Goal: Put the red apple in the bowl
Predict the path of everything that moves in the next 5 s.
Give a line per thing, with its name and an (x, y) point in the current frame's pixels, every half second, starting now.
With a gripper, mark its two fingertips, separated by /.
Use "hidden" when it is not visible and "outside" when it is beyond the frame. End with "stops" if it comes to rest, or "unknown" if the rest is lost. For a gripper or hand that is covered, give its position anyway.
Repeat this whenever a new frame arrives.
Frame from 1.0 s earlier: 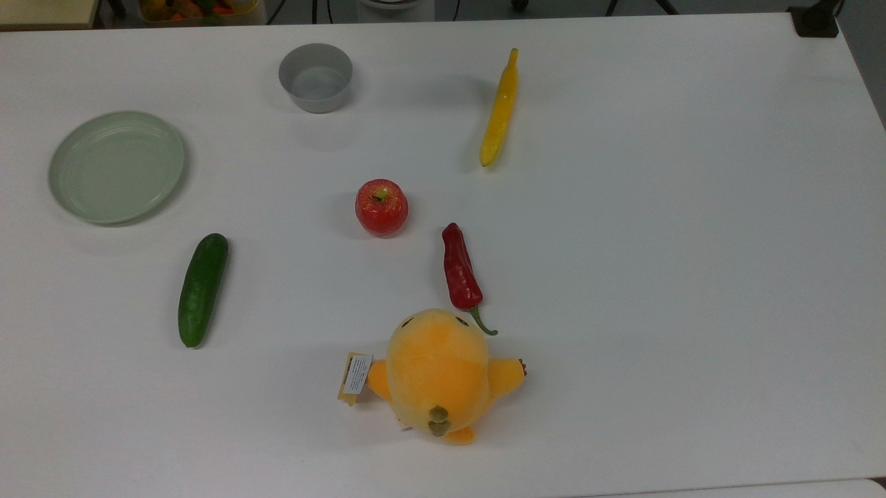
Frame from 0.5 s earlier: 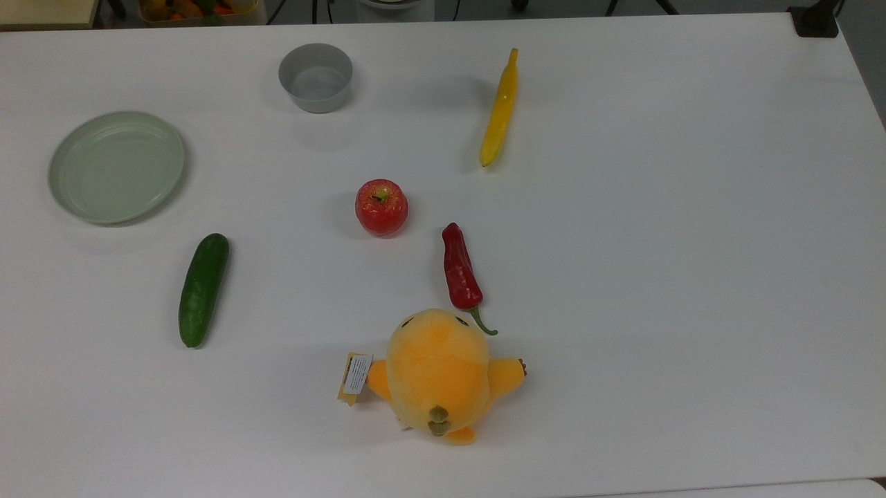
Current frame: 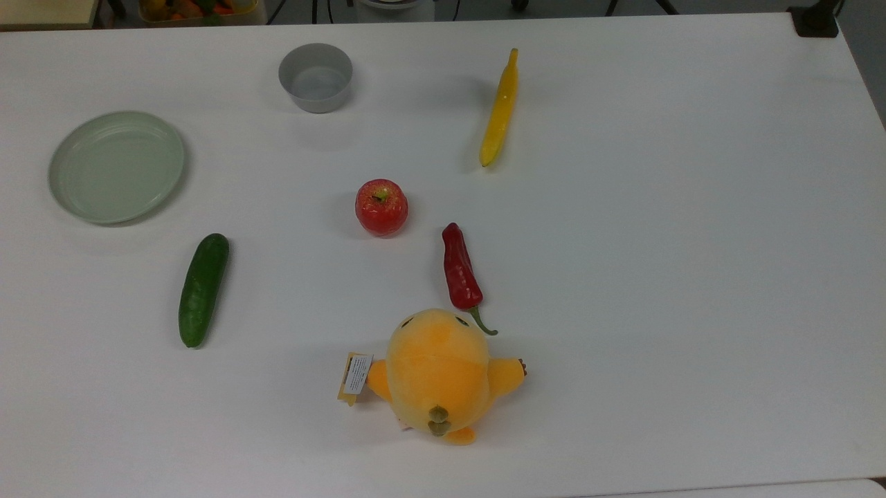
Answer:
red apple: (381, 208) (381, 208) (381, 208) (381, 208) (378, 208) (373, 198) (365, 116) (339, 51) (313, 50) (316, 73) (324, 71)
robot gripper: outside (345, 69)/(426, 61) (343, 141)/(418, 134) (343, 184)/(411, 178) (341, 205)/(405, 198) (346, 195)/(398, 188) (338, 112)/(392, 105) (312, 47)/(367, 41) (288, 47)/(340, 41) (291, 70)/(341, 63) (282, 61)/(342, 58)

